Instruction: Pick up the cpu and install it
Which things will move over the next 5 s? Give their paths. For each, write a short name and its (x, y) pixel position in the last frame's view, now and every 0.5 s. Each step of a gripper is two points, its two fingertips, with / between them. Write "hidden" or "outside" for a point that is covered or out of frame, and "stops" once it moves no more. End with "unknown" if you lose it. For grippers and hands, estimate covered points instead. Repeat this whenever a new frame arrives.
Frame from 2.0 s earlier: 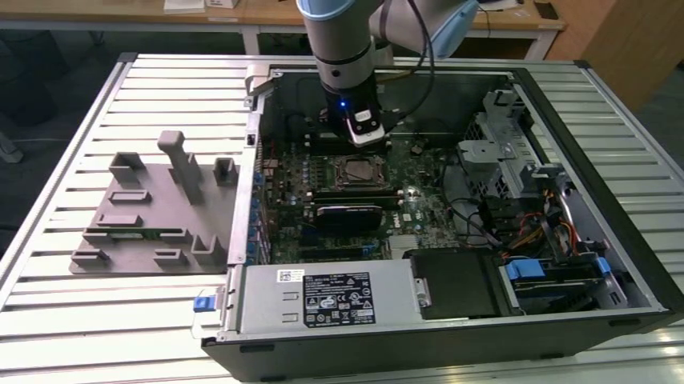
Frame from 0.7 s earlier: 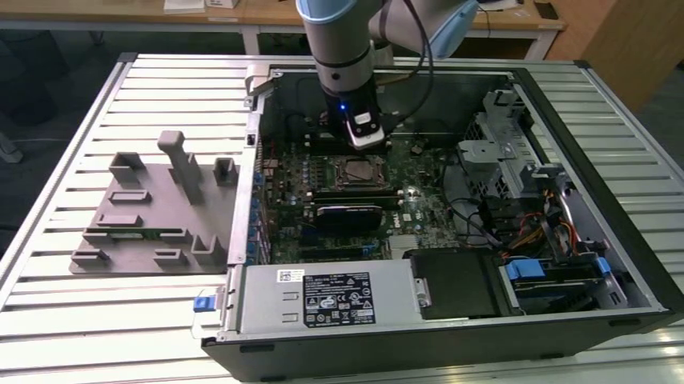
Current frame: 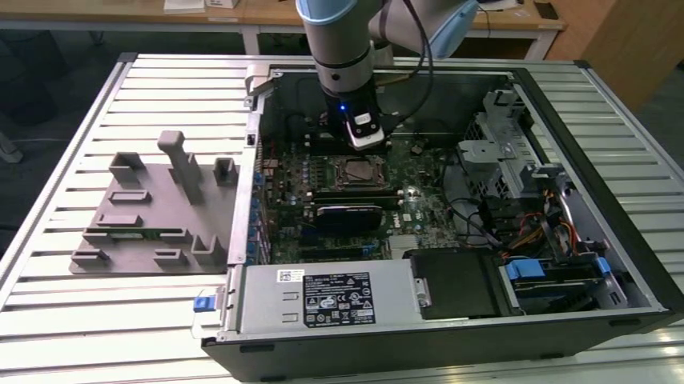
gripper: (360, 157)/(360, 157) (360, 156)/(360, 156) (360, 153)/(360, 153) (361, 150)/(360, 150) (361, 150)/(360, 150) (361, 151)/(360, 151) (360, 155)/(359, 155) (357, 158)/(356, 157) (355, 162)/(354, 162) (354, 168)/(354, 168) (354, 171)/(354, 171)

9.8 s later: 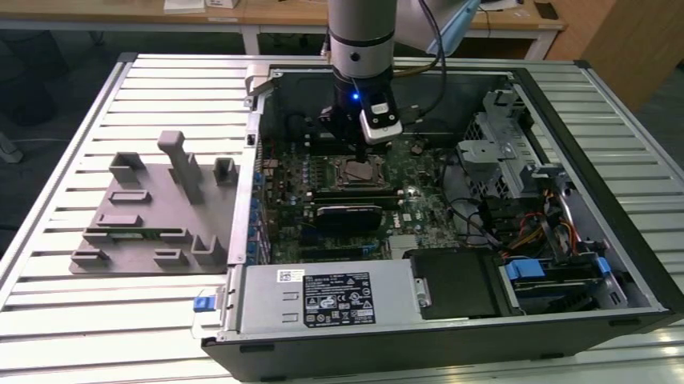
gripper: (360, 164)/(359, 164) (360, 165)/(359, 165) (360, 166)/(360, 166) (360, 167)/(360, 167) (360, 169)/(360, 169) (361, 172)/(361, 172) (361, 175)/(361, 175) (361, 173)/(361, 173) (362, 175)/(361, 175) (362, 178)/(362, 178) (363, 181)/(362, 181)

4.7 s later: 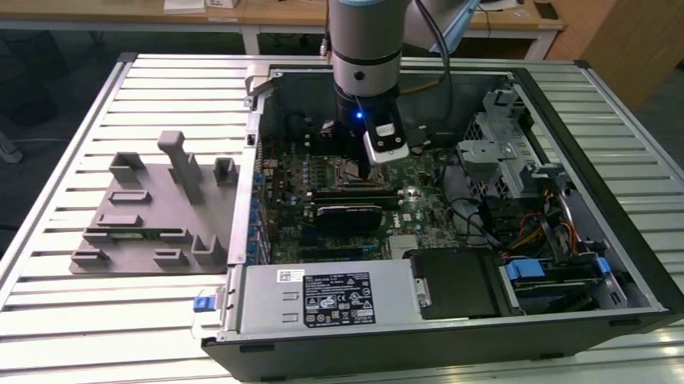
gripper: (363, 180)/(362, 180) (362, 182)/(362, 182) (360, 182)/(360, 182) (359, 182)/(358, 182) (353, 184)/(352, 184) (349, 186)/(349, 186) (346, 188)/(346, 188) (343, 188)/(343, 188) stops

